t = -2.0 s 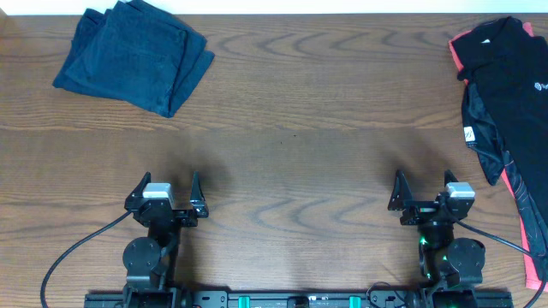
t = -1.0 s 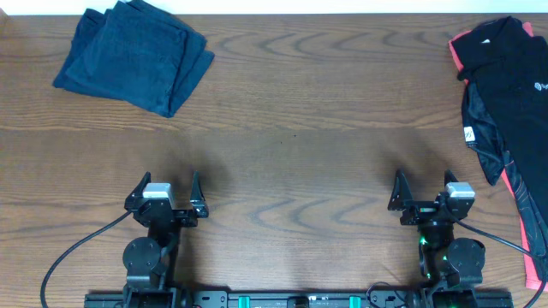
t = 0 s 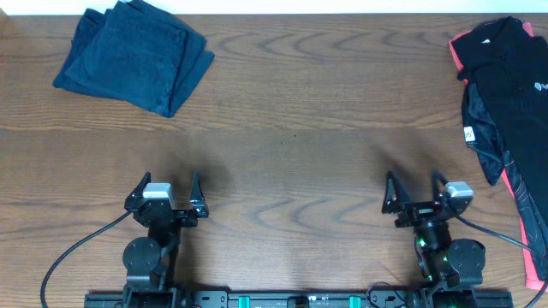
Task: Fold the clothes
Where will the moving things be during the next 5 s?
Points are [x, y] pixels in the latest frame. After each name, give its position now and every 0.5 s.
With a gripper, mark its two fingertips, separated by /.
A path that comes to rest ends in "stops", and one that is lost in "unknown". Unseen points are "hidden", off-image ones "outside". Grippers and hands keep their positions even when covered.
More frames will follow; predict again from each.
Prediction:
black T-shirt with white logo: [522, 107] [522, 107] [522, 107] [522, 107] [522, 107] [522, 107] [522, 107] [522, 107] [522, 107] [523, 105] [512, 100]
robot's right gripper: [391, 173]/[430, 170] [366, 191]/[396, 171] [388, 161]/[426, 151] [429, 70]/[475, 81] [485, 63]/[528, 77] [480, 84]/[518, 90] [473, 78]/[504, 81] [476, 83]/[491, 85] [482, 76]/[486, 77] [486, 77]/[486, 77] [500, 30]/[500, 30]

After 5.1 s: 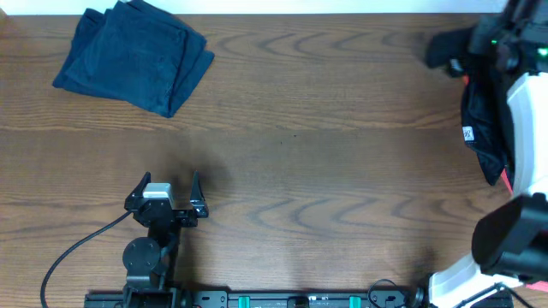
black T-shirt with white logo: [509, 98] [400, 102] [339, 109] [299, 115] stops
robot's left gripper: [153, 168]/[200, 171] [153, 168]/[200, 171] [153, 168]/[200, 171] [153, 168]/[200, 171] [153, 168]/[200, 171] [153, 168]/[200, 171] [179, 166]/[222, 178] [207, 141]/[245, 154] [235, 157]/[267, 154] [236, 147]/[266, 135] [235, 143]/[260, 133]
robot's right gripper: [485, 24]/[485, 24] [327, 47]/[327, 47] [222, 123]/[235, 117] [288, 102]/[332, 90] [346, 119]/[393, 121] [377, 140]/[417, 154] [368, 150]/[405, 166] [366, 149]/[403, 164] [365, 150]/[402, 165] [365, 154]/[403, 169] [372, 157]/[409, 174]

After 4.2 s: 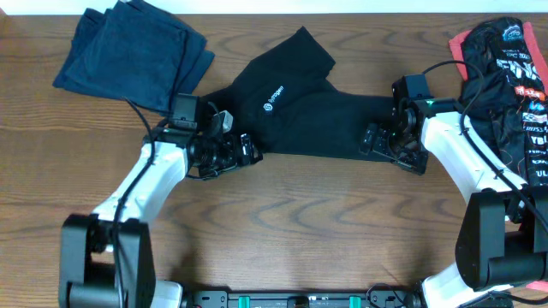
black T-shirt with white logo: [299, 115] [299, 115] [299, 115] [299, 115] [299, 115] [299, 115] [299, 115] [298, 122] [290, 139] [291, 142] [293, 146]
robot's left gripper: [236, 159]/[267, 150] [236, 145]/[266, 132] [235, 143]/[256, 134] [229, 147]/[251, 138] [228, 139]/[251, 130] [228, 139]/[251, 130] [229, 145]/[252, 136] [239, 152]/[240, 151] [229, 154]/[230, 154] [213, 130]/[214, 130] [223, 81]/[249, 78]
robot's right gripper: [365, 152]/[402, 167] [366, 154]/[404, 170] [374, 152]/[410, 170] [378, 148]/[412, 164] [380, 150]/[411, 165] [388, 157]/[410, 168] [390, 155]/[407, 164] [400, 163]/[400, 163] [419, 160]/[419, 160] [452, 131]/[452, 132] [399, 92]/[429, 116]

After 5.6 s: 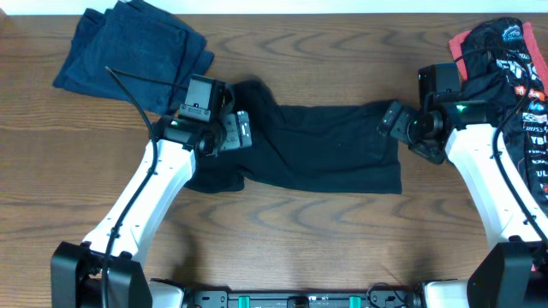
black T-shirt with white logo: [293, 146] [293, 146] [293, 146] [293, 146] [293, 147] [293, 162] [293, 175] stops
robot's left gripper: [212, 127]/[253, 123] [232, 157]/[267, 152] [218, 170]/[248, 166] [213, 168]/[234, 166] [218, 178]/[230, 176] [222, 206]/[223, 206] [220, 220]/[221, 220] [201, 216]/[235, 210] [219, 173]/[249, 167] [230, 168]/[249, 163] [241, 159]/[242, 159]
robot's right gripper: [385, 127]/[422, 148] [366, 136]/[403, 153] [372, 165]/[394, 174] [371, 181]/[387, 189] [381, 185]/[384, 187] [394, 197]/[394, 197] [405, 205]/[405, 205] [395, 179]/[430, 204] [385, 175]/[420, 197] [383, 178]/[418, 199] [383, 174]/[417, 194]

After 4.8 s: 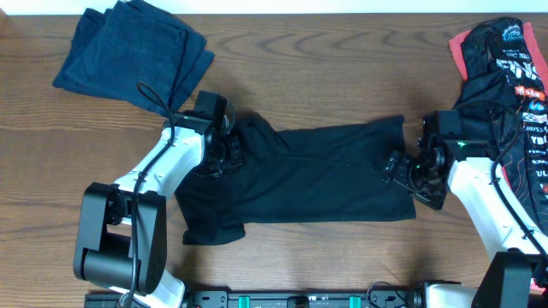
black T-shirt with white logo: [293, 178] [289, 171] [285, 166] [282, 162] [279, 160] stops
robot's left gripper: [238, 162]/[243, 160] [245, 137]/[246, 137] [232, 108]/[233, 108] [166, 106]/[189, 100] [148, 104]/[182, 94] [192, 124]/[222, 118] [195, 127]/[218, 121] [173, 123]/[189, 117] [129, 139]/[148, 127] [129, 135]/[148, 122] [141, 153]/[168, 135]
robot's right gripper: [383, 177]/[417, 197] [383, 167]/[416, 186] [383, 158]/[418, 179] [384, 163]/[418, 183] [384, 161]/[418, 181] [383, 161]/[417, 182] [381, 163]/[414, 184] [381, 164]/[414, 184] [380, 173]/[413, 193] [394, 169]/[407, 178] [374, 162]/[395, 178]

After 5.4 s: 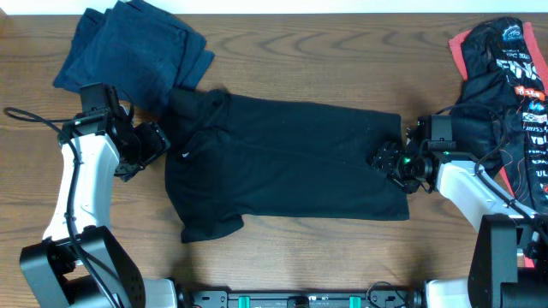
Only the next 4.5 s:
black T-shirt with white logo: [275, 159] [275, 159] [275, 159] [275, 159] [275, 159] [281, 162] [287, 165] stops
robot's left gripper: [142, 154]/[169, 136] [142, 154]/[169, 136] [142, 155]/[169, 136] [142, 155]/[169, 136] [142, 155]/[169, 136] [142, 155]/[169, 136] [142, 155]/[170, 135] [151, 146]/[181, 130] [216, 117]/[219, 117] [210, 115]/[210, 115]
robot's right gripper: [370, 160]/[389, 176] [372, 160]/[392, 175] [377, 164]/[389, 172] [386, 169]/[386, 169] [389, 170]/[389, 170] [402, 161]/[402, 161] [423, 167]/[423, 167] [423, 165]/[423, 165] [419, 164]/[419, 164] [417, 169]/[417, 169]

